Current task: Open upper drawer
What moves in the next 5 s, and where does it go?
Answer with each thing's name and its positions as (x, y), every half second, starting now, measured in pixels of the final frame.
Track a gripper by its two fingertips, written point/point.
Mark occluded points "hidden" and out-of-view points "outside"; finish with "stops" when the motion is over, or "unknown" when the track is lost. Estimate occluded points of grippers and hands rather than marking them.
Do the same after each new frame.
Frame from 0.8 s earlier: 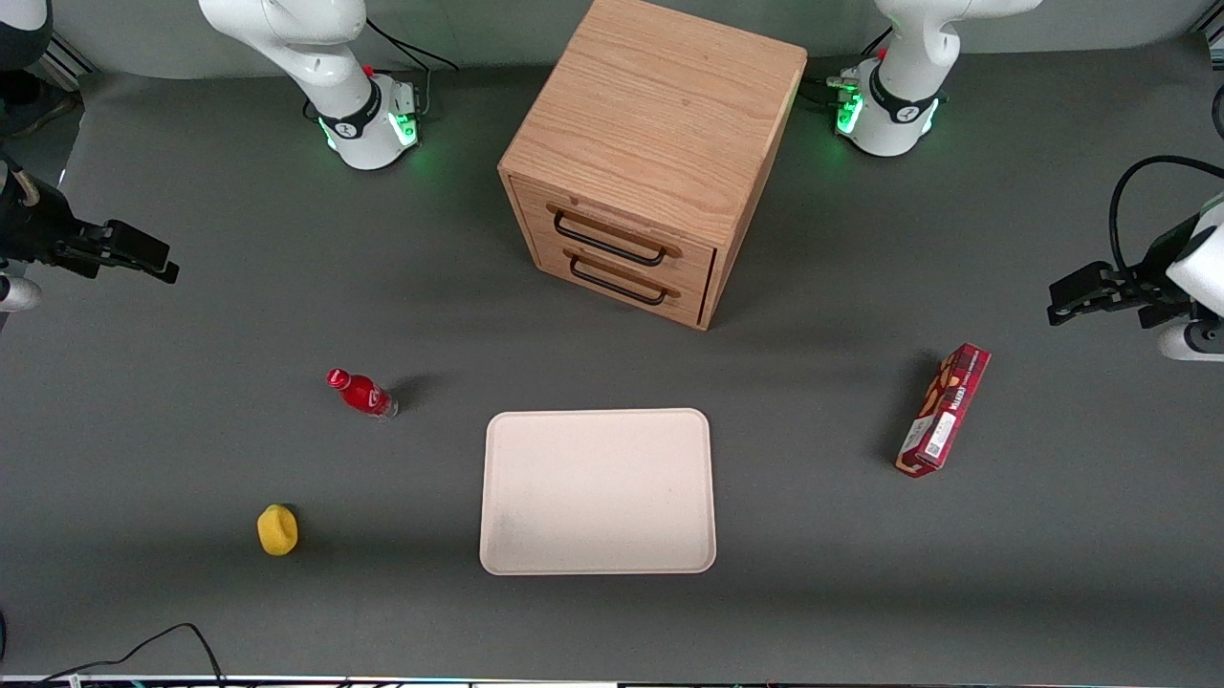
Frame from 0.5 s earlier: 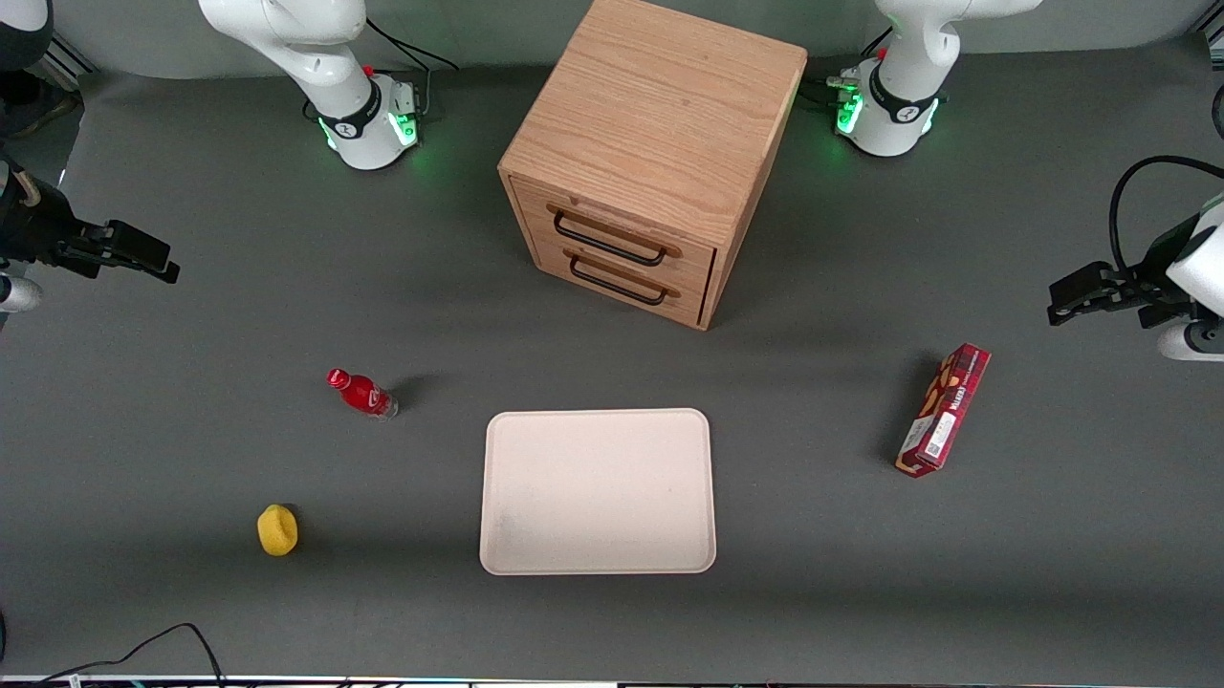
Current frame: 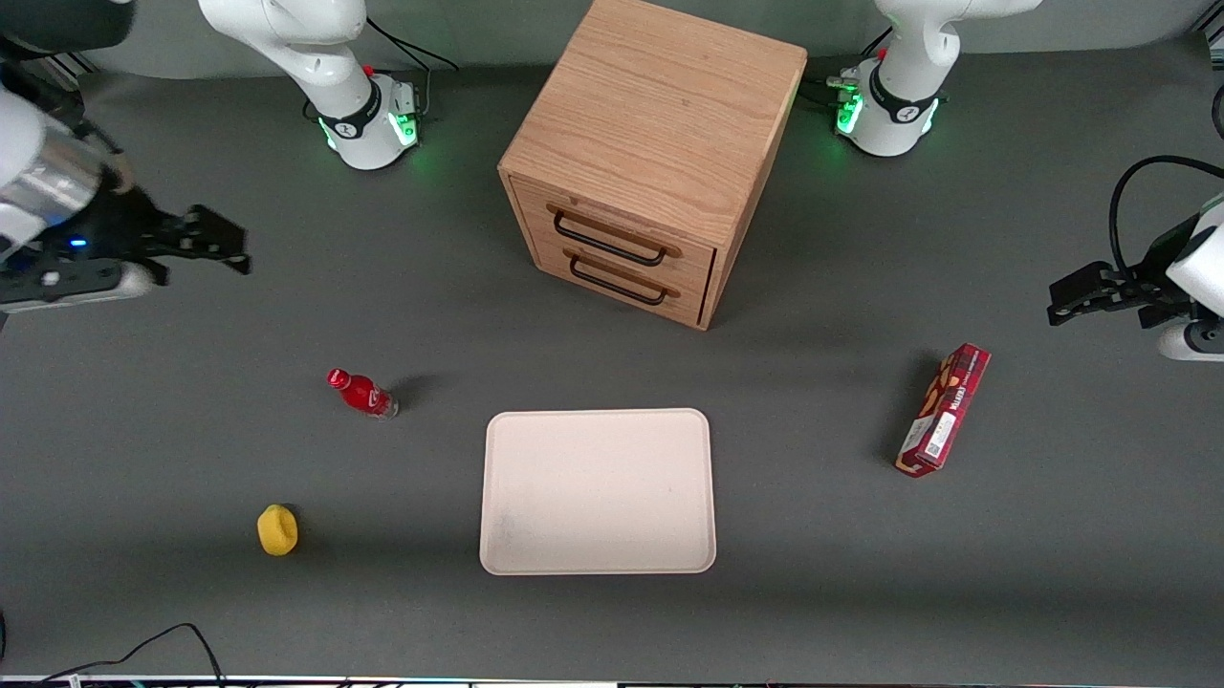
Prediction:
wooden upper drawer: (643, 162) (643, 162) (643, 162) (643, 162) (643, 162) (643, 162) (643, 162) (633, 184) (620, 214) (607, 244) (593, 273)
gripper: (176, 279)/(251, 267) (380, 298)/(444, 257) (525, 317)/(560, 256) (573, 305)/(599, 246) (591, 292)/(613, 234) (594, 301)/(614, 244) (601, 309)/(617, 252) (582, 337)/(598, 279) (558, 363)/(577, 306) (537, 394)/(562, 337) (506, 428)/(536, 372)

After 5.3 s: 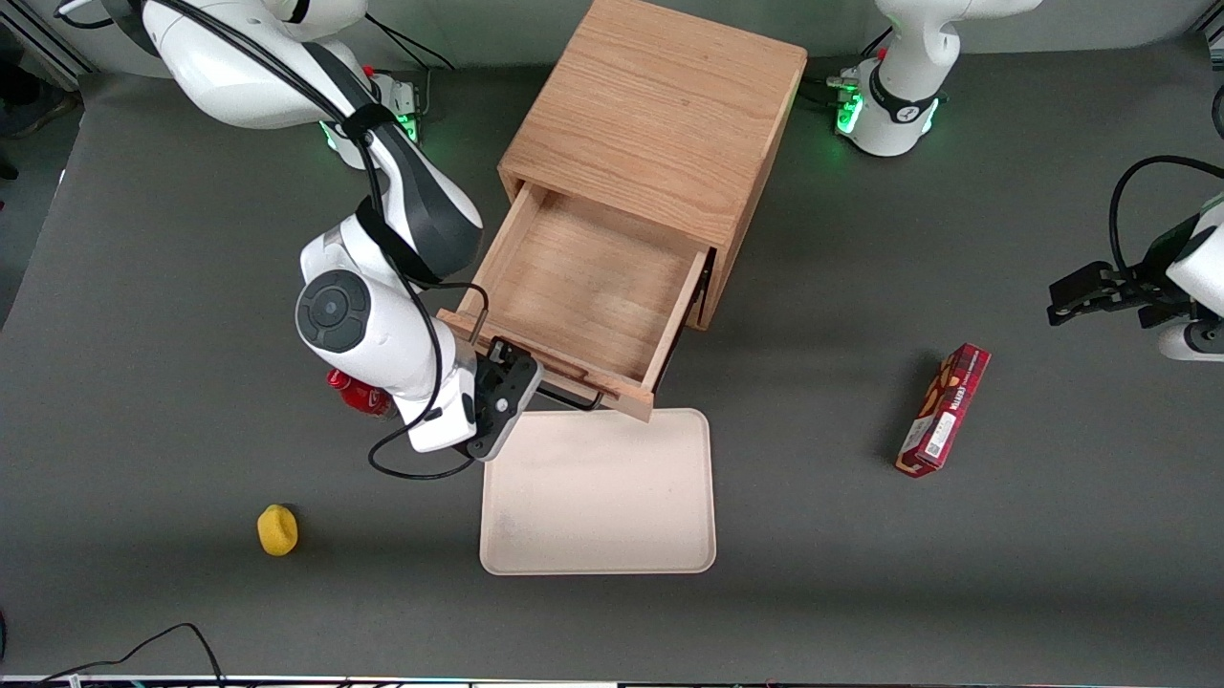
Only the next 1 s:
gripper: (493, 440)/(526, 384) (479, 455)/(513, 399) (461, 456)/(503, 395)

